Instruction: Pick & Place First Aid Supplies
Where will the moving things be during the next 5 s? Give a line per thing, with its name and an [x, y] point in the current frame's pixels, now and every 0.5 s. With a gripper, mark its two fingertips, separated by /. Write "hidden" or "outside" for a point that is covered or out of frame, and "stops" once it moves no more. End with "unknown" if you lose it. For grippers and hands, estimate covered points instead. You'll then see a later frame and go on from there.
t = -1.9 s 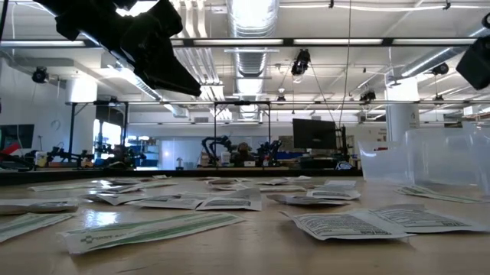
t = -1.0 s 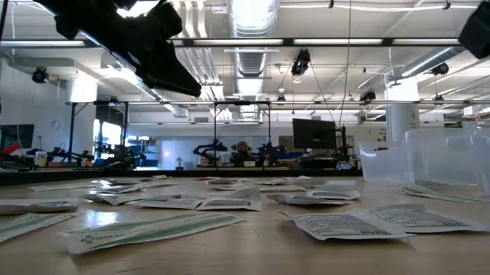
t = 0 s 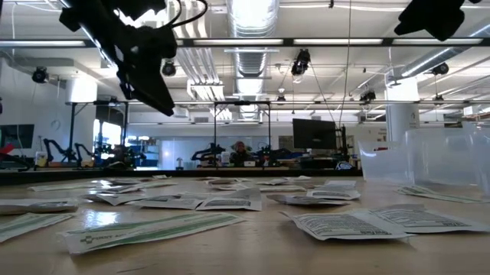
white printed sachet: [115, 198] [115, 198] [115, 198] [115, 198] [115, 198] [119, 194] [137, 170] [175, 121] [207, 68] [226, 21] hidden
robot's left gripper: [169, 114]/[171, 108] [132, 101]/[119, 93] [114, 137]/[91, 135] [112, 169]/[89, 172] [111, 193]/[88, 201] [101, 202]/[90, 206] [97, 200]/[97, 200] [160, 130]/[160, 130] [195, 95]/[195, 95] [222, 29]/[222, 29] outside
robot's right gripper: [400, 22]/[396, 32] [381, 28]/[381, 36] [378, 31]/[378, 38] [375, 32]/[375, 38] [374, 32]/[374, 39] [374, 33]/[374, 38] [374, 32]/[374, 37] [373, 33]/[372, 40] [346, 28]/[340, 36] outside/[323, 8] outside

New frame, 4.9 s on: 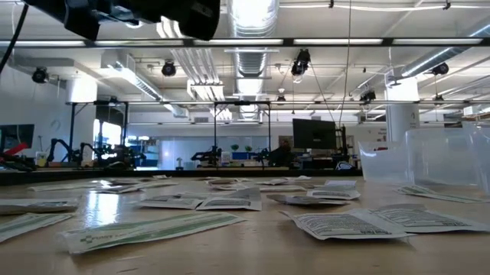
white printed sachet: hidden hidden hidden hidden hidden hidden hidden [292, 12] [339, 34] [369, 64] [387, 94]
robot's left gripper: outside outside outside outside outside outside [236, 4]/outside [216, 31]/[210, 24] [213, 49]/[209, 45] stops
robot's right gripper: outside outside outside outside outside outside outside [300, 8]/[300, 8] [345, 34]/[345, 34] [373, 64]/[373, 64] [387, 90]/[387, 90]

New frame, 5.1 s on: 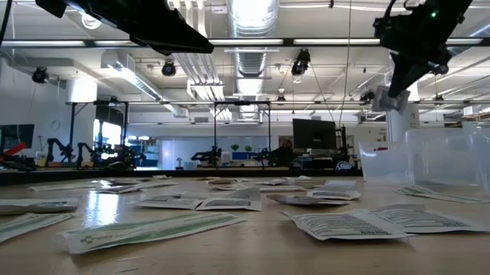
white printed sachet: [390, 100] [415, 124] [432, 145] [438, 163] [439, 176] stops
robot's left gripper: [212, 51]/[208, 46] [212, 51]/[208, 46] [212, 51]/[208, 47] [212, 51]/[208, 46] [211, 56]/[209, 54] [205, 69]/[206, 68] [194, 87]/[198, 85] [151, 115]/[153, 113] [115, 133]/[118, 129] [88, 154]/[95, 151] [75, 176]/[86, 174]
robot's right gripper: [392, 98]/[392, 98] [417, 121]/[417, 121] [430, 141]/[430, 141] [432, 147]/[432, 147] [427, 145]/[430, 145] [398, 110]/[402, 114] [393, 93]/[395, 98] [383, 80]/[383, 85] [380, 80]/[381, 84] stops

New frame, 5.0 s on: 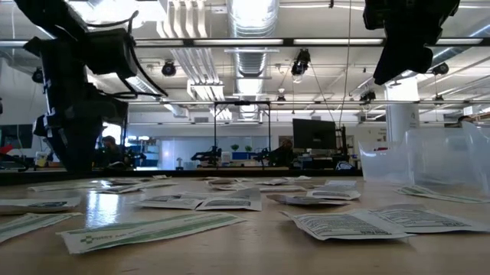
green-striped wrapped bandage: [65, 186] [65, 186] [65, 186] [63, 187] [62, 187] [67, 187] [72, 187] [82, 184] [113, 160] [145, 134] [185, 101]
robot's left gripper: [75, 176]/[86, 174] [66, 186]/[77, 183] [67, 185]/[74, 184] [75, 178]/[77, 178] [75, 178]/[76, 177] [82, 185]/[87, 184] [77, 191]/[80, 191] [90, 179]/[90, 179] [102, 164]/[102, 164] [144, 123]/[144, 123] [183, 86]/[183, 86]
robot's right gripper: [377, 79]/[378, 83] [374, 77]/[375, 81] [374, 77]/[375, 81] [374, 77]/[375, 81] [374, 77]/[375, 81] [374, 77]/[375, 81] [374, 77]/[375, 81] [374, 77]/[374, 81] [372, 75]/[373, 78] [363, 56]/[363, 61] [348, 51]/[347, 57]

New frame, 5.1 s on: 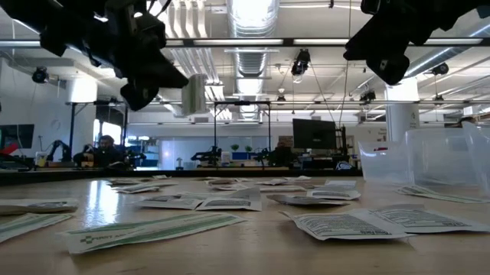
green-striped wrapped bandage: [194, 95] [228, 90] [247, 79] [269, 72] [292, 65] [311, 57] [312, 45] [332, 53] [364, 68] [432, 52] [488, 50]
robot's left gripper: [189, 84]/[189, 84] [216, 84]/[216, 84] [235, 68]/[235, 68] [258, 69]/[258, 69] [285, 61]/[285, 61] [292, 42]/[292, 42] [292, 34]/[292, 34] [289, 53]/[291, 49] [270, 74]/[273, 66] [245, 78]/[246, 72] [232, 93]/[233, 89]
robot's right gripper: [347, 51]/[346, 57] [333, 35]/[331, 41] [329, 29]/[326, 34] [332, 41]/[329, 46] [320, 43]/[317, 52] [317, 45]/[316, 54] [318, 49]/[318, 49] [328, 63]/[328, 63] [382, 69]/[382, 69] [457, 49]/[457, 49] outside

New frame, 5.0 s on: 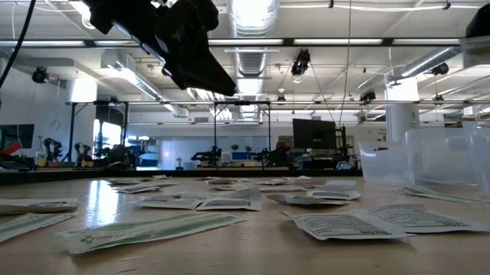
robot's left gripper: [232, 93]/[233, 89] [232, 93]/[233, 89] [232, 93]/[233, 89] [232, 93]/[233, 89] [232, 93]/[233, 89] [232, 94]/[233, 89] [219, 111]/[220, 110] [214, 129]/[215, 131] [212, 149]/[213, 153] [216, 158]/[218, 164] [219, 176]/[221, 184]

